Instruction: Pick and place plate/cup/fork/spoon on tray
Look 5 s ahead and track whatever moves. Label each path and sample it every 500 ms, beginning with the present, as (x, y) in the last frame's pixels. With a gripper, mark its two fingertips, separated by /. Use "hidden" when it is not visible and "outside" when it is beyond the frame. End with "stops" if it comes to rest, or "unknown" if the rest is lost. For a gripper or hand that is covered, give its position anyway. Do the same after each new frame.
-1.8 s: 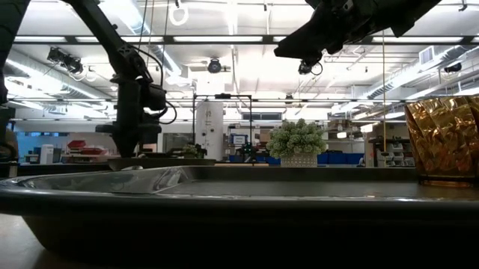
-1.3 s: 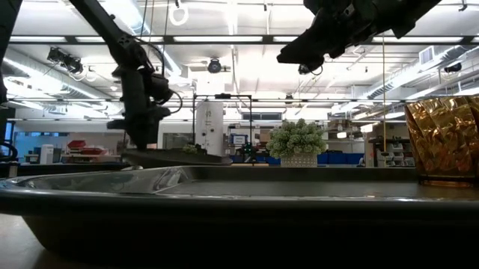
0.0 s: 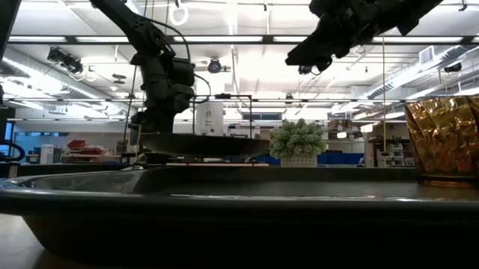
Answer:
dark round plate: (205, 145) (238, 123) (278, 105) (355, 126) (382, 161) (397, 161) (405, 169) (407, 171) (407, 171) (407, 171) (415, 171)
robot's left gripper: (170, 140)/(170, 140) (191, 130)/(191, 130) (219, 115)/(219, 115) (269, 121)/(269, 121) (303, 137)/(303, 137) (316, 137)/(317, 136) (323, 147)/(325, 146) (315, 146)/(328, 139) (261, 142)/(262, 137) (270, 158)/(269, 154) (303, 173)/(305, 171)
robot's right gripper: (289, 59)/(287, 64) (309, 48)/(307, 53) (316, 47)/(313, 51) (330, 27)/(327, 32) (336, 17)/(332, 23) (337, 15)/(333, 21) (339, 12)/(335, 18) (340, 11)/(335, 18) (340, 22)/(335, 28) (336, 14)/(333, 20) (337, 9)/(333, 16)

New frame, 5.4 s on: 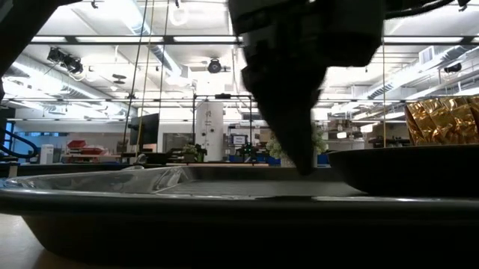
robot's left gripper: (304, 173)/(304, 172) (223, 147)/(219, 149) (216, 119)/(213, 121) (203, 113)/(200, 116) (191, 92)/(188, 94) (154, 110)/(157, 112) (144, 157)/(149, 158) (155, 163)/(164, 163) (152, 174)/(165, 173) (152, 184)/(163, 185) (156, 184)/(157, 184)
robot's right gripper: (337, 10)/(333, 16) (338, 16)/(334, 22) (338, 17)/(334, 23) (340, 16)/(336, 22) (339, 11)/(335, 17) (341, 0)/(336, 8) outside outside outside outside outside

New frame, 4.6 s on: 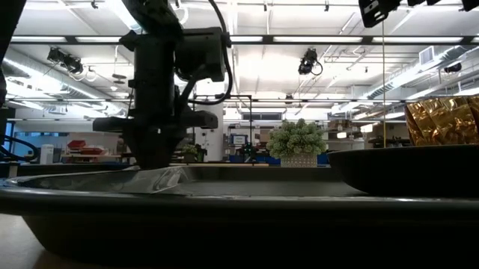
metal fork: hidden hidden (158, 158) (197, 157) (235, 156) (269, 161) (280, 187) (281, 186) stops
robot's left gripper: (152, 185)/(162, 185) (156, 184)/(158, 184) (172, 158)/(174, 158) (207, 138)/(209, 137) (239, 138)/(242, 137) (275, 152)/(278, 151) (281, 186)/(285, 185) (281, 186)/(290, 182) (251, 161)/(272, 155) (129, 141)/(134, 143) (101, 146)/(108, 147)
robot's right gripper: outside outside (381, 1)/(368, 11) (387, 7)/(374, 16) outside/(382, 9) outside/(385, 5) outside/(385, 5) outside/(387, 3) outside/(388, 3) outside/(388, 2) outside

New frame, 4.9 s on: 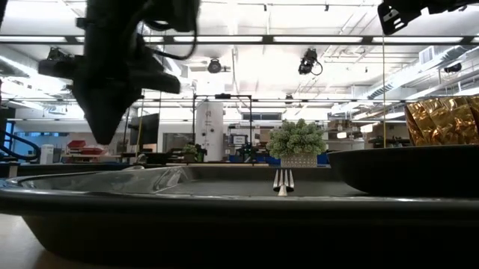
spoon with wooden handle: (120, 172) (121, 171) (123, 171) (124, 170) (154, 139) (210, 126) (211, 166) (217, 183) stops
robot's left gripper: (103, 145)/(107, 146) (93, 178)/(116, 179) (95, 186)/(114, 186) (109, 181)/(116, 181) (167, 144)/(174, 142) (219, 139)/(228, 134) (230, 177)/(241, 173) (214, 189)/(230, 185) (202, 188)/(234, 180) (259, 108)/(272, 99) (284, 75)/(284, 82)
robot's right gripper: outside outside/(384, 2) outside/(384, 1) outside/(384, 1) outside/(384, 1) outside outside outside outside outside outside

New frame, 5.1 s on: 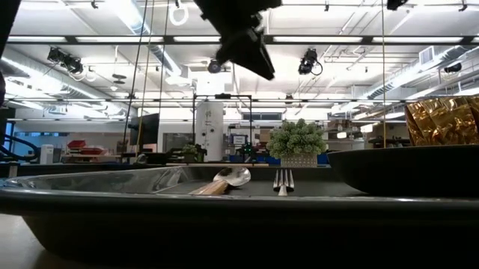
robot's left gripper: (275, 72)/(275, 77) (238, 65)/(237, 65) (188, 27)/(188, 27) (139, 18)/(139, 17) (128, 36)/(128, 35) (128, 47)/(128, 47) (128, 55)/(128, 54) stops
robot's right gripper: outside outside outside/(387, 3) (391, 8)/(383, 19) (381, 21)/(376, 30) (380, 25)/(375, 34) stops

